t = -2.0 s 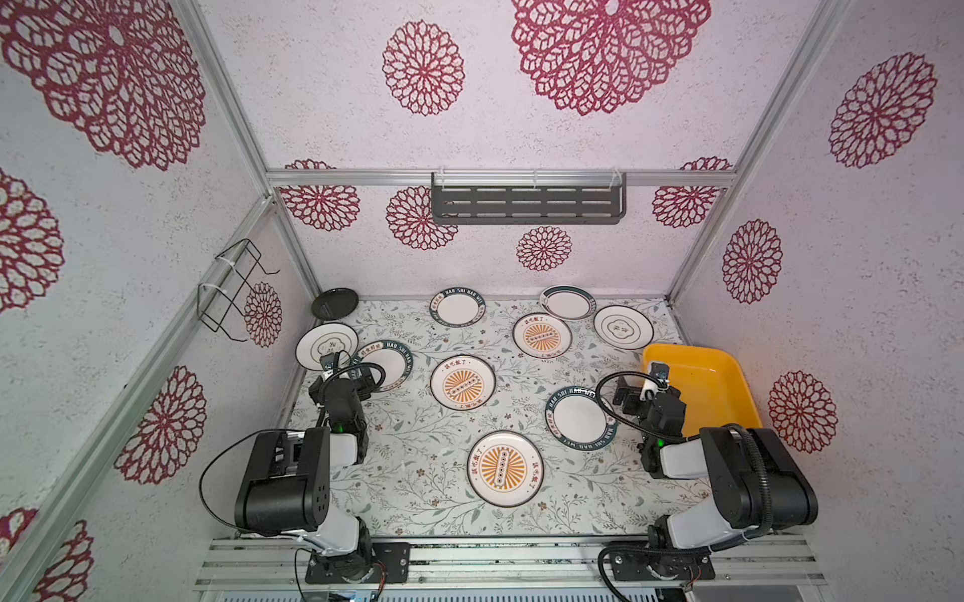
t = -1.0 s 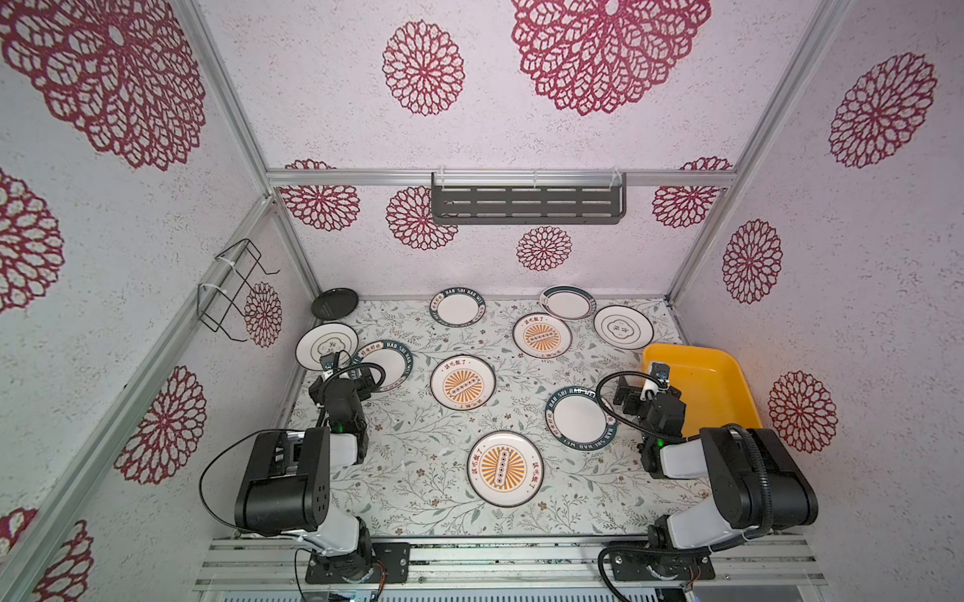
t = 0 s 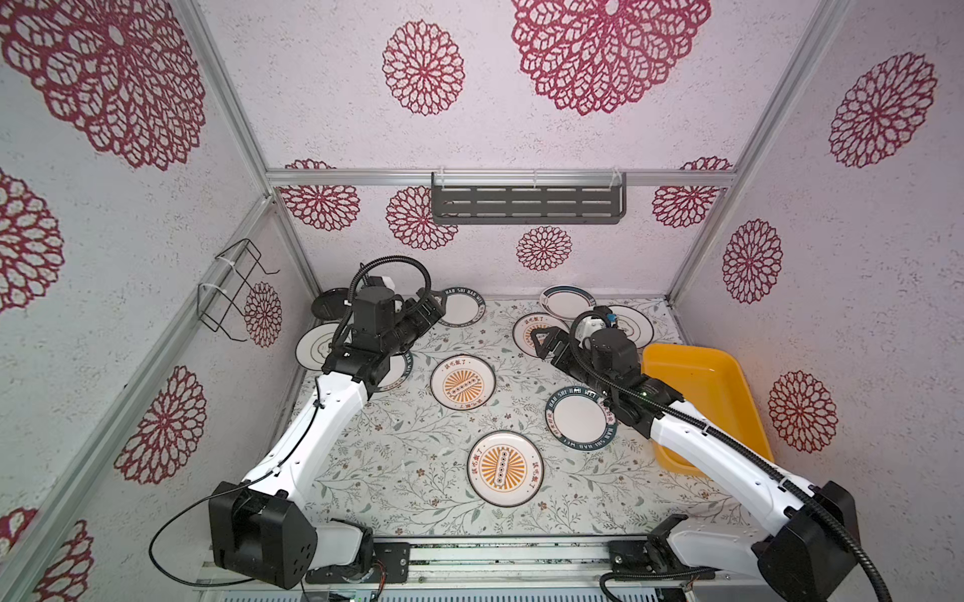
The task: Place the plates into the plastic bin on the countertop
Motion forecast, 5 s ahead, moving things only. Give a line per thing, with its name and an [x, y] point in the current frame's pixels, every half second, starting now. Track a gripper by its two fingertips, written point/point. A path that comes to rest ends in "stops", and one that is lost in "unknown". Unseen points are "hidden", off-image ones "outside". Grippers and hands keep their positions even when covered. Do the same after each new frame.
white plate with dark green rim: [580, 418] [580, 418] [580, 418] [580, 418] [580, 418] [576, 414] [567, 402] [567, 378] [558, 340] [551, 337] [551, 334]
robot's left gripper: [419, 319]/[443, 295] [443, 299]/[461, 277] [487, 321]/[512, 313] [498, 339]/[525, 333] [500, 340]/[527, 334] [500, 341]/[527, 335] [493, 341]/[520, 334] [493, 341]/[519, 332] [503, 341]/[523, 330] [509, 334]/[523, 326] [517, 327]/[521, 324]
robot's right gripper: [537, 333]/[560, 348] [554, 329]/[574, 349] [584, 389]/[608, 413] [598, 423]/[618, 450] [596, 427]/[607, 446] [593, 426]/[597, 434] [589, 421]/[590, 422] [593, 390]/[594, 391] [586, 354]/[586, 355] [580, 351]/[580, 352] [579, 349]/[579, 350]

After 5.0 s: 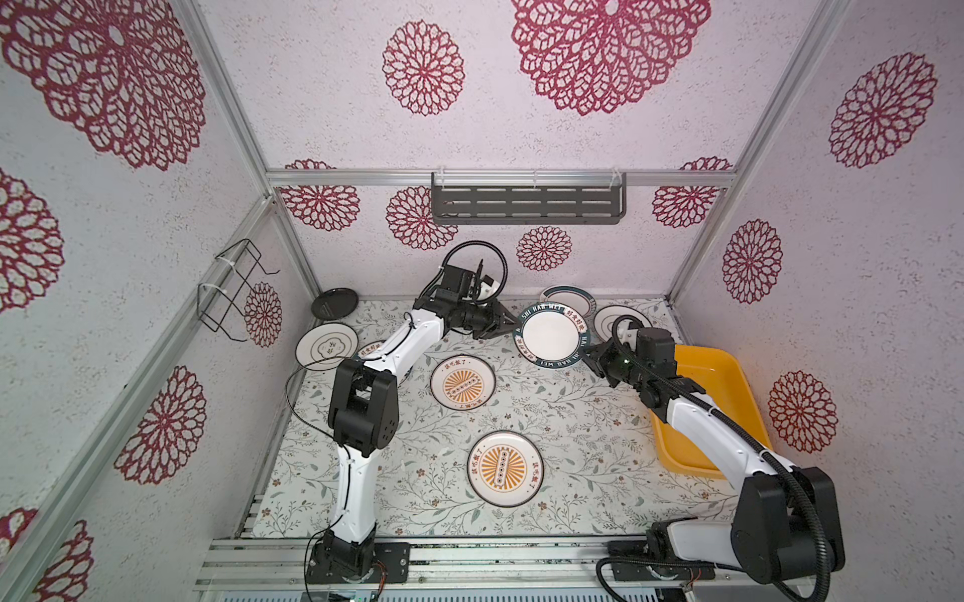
white plate with dark green rim: [551, 334] [553, 331] [556, 337] [614, 350] [674, 368] [690, 386] stops
robot's left gripper: [517, 328]/[521, 324] [521, 325]/[523, 324] [512, 331]/[529, 317] [483, 320]/[504, 305] [478, 321]/[499, 307] [471, 319]/[493, 305] [460, 321]/[485, 305] [454, 325]/[480, 308] [452, 330]/[478, 314] [443, 338]/[469, 320] [421, 369]/[449, 348]
robot's right gripper: [579, 350]/[579, 350] [571, 340]/[574, 346] [574, 345]/[575, 347] [610, 351]/[611, 352] [684, 382]/[684, 384] [704, 403]/[704, 405] [699, 404]/[699, 406] [700, 397]/[700, 403] [700, 395]/[703, 419] [706, 381]/[716, 412] [637, 371]/[660, 392]

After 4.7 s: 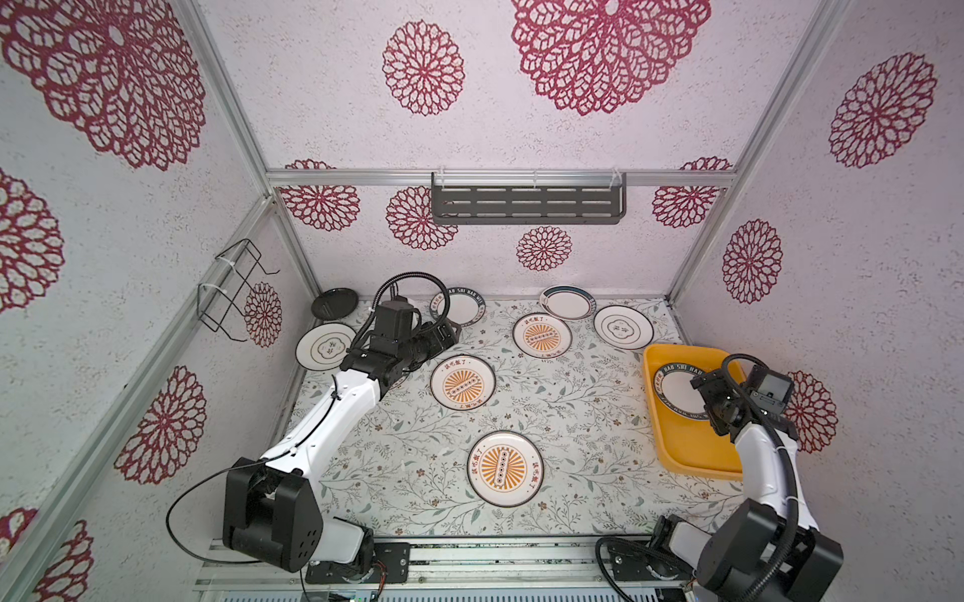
orange sunburst plate: [505, 468] [505, 468] [505, 468] [505, 468] [505, 468] [505, 468] [509, 467] [520, 463] [556, 415] [599, 356] [664, 349]
robot's left gripper: [433, 348]/[461, 328] [419, 380]/[449, 360] [430, 418]/[461, 401] [446, 451]/[479, 434] [457, 458]/[487, 443] [470, 458]/[496, 446] [471, 460]/[499, 448] [463, 442]/[496, 432] [470, 390]/[504, 384] [501, 339]/[535, 339] [505, 324]/[538, 323]
robot's right gripper: [695, 376]/[710, 405] [600, 378]/[624, 392] [547, 441]/[569, 451] [540, 466]/[559, 476] [529, 462]/[544, 470] [526, 461]/[538, 468] [529, 465]/[533, 467] [544, 462]/[545, 462] [572, 418]/[572, 418] [619, 363]/[620, 364] [687, 366]/[687, 367]

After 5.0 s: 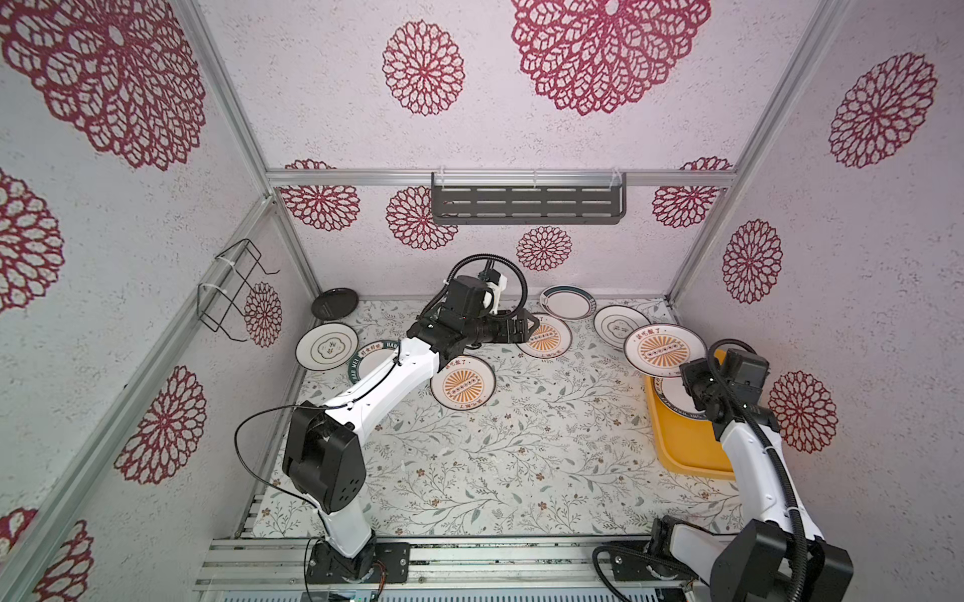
orange sunburst plate: [664, 349] [676, 361] [688, 374] [690, 379] stops
robot's left gripper: [505, 324]/[538, 323] [493, 316]/[523, 309] [490, 314]/[520, 306] [489, 311]/[518, 301] [489, 311]/[518, 301] [481, 329]/[511, 318] [440, 350]/[469, 334] [411, 388]/[434, 363] [423, 401]/[442, 377] [431, 398]/[443, 380] [436, 392]/[442, 383]
robot's right gripper: [687, 366]/[687, 367] [710, 393]/[710, 394] [710, 392]/[710, 393] [709, 392]/[709, 393] [703, 392]/[706, 405] [702, 378]/[709, 406] [656, 345]/[672, 372] [579, 332]/[600, 352] [514, 337]/[537, 350] stops

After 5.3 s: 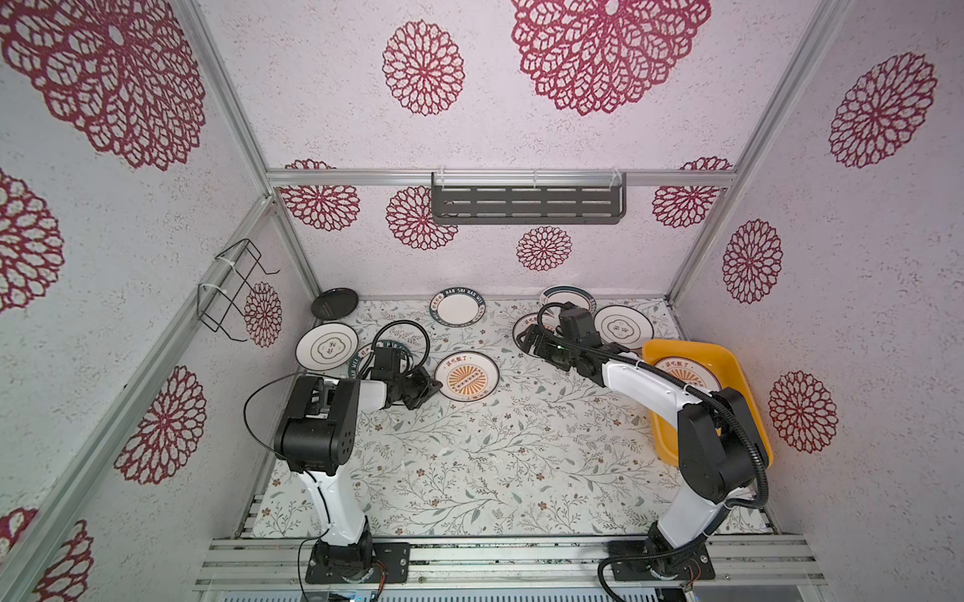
orange sunburst plate: [467, 376] [462, 373] [465, 354] [487, 340] [485, 344] [486, 349] [523, 344] [587, 338] [631, 351] [675, 364] [692, 372]
robot's left gripper: [439, 388]/[440, 386] [437, 384]/[438, 382] [439, 365]/[440, 364] [457, 349]/[458, 347] [456, 354]/[458, 352] [447, 355]/[465, 335] [439, 350]/[464, 330] [475, 333]/[504, 322] [481, 329]/[512, 321] [480, 312]/[511, 304] [482, 305]/[512, 294]
robot's right gripper: [520, 336]/[545, 349] [524, 337]/[549, 350] [515, 339]/[539, 351] [509, 343]/[526, 353] [516, 343]/[516, 343] [517, 345]/[517, 346] [548, 350]/[548, 350] [617, 340]/[617, 341] [663, 353]/[663, 354] [706, 375]/[707, 376] [725, 393]/[725, 393]

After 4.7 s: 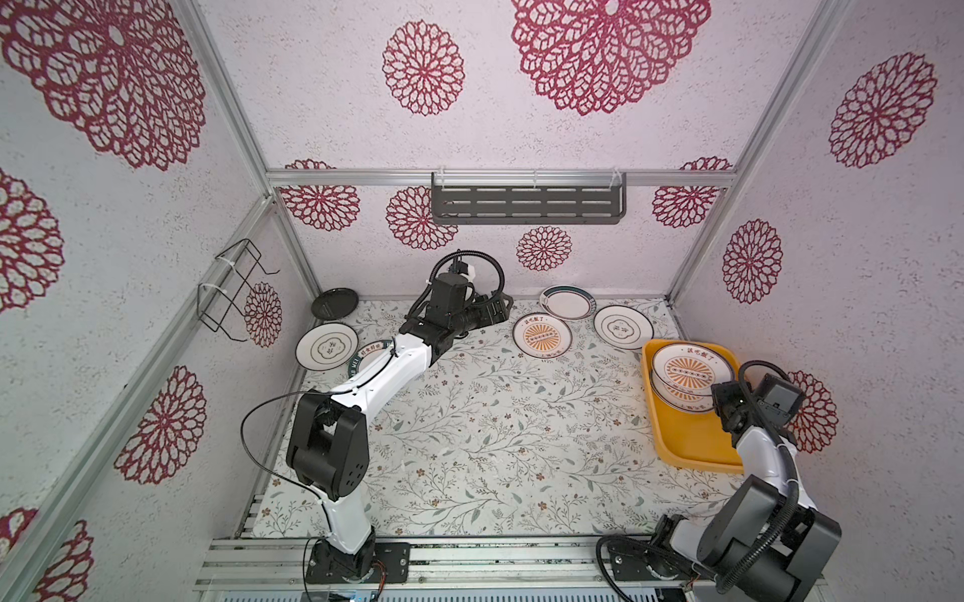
robot's left gripper: [481, 309]/[511, 300] [482, 304]/[511, 293] [483, 299]/[511, 287] [478, 301]/[505, 288] [475, 304]/[502, 290] [463, 311]/[491, 298] [414, 345]/[442, 327] [381, 388]/[403, 360] [370, 407]/[383, 373] [368, 405]/[376, 373] [370, 396]/[375, 374]
robot's right gripper: [719, 388]/[719, 389] [723, 395]/[723, 395] [716, 400]/[716, 400] [714, 394]/[715, 396] [703, 380]/[710, 401] [704, 371]/[720, 405] [667, 360]/[689, 392] [577, 372]/[605, 393] [539, 313]/[566, 326] [525, 294]/[551, 305] [543, 280]/[567, 293]

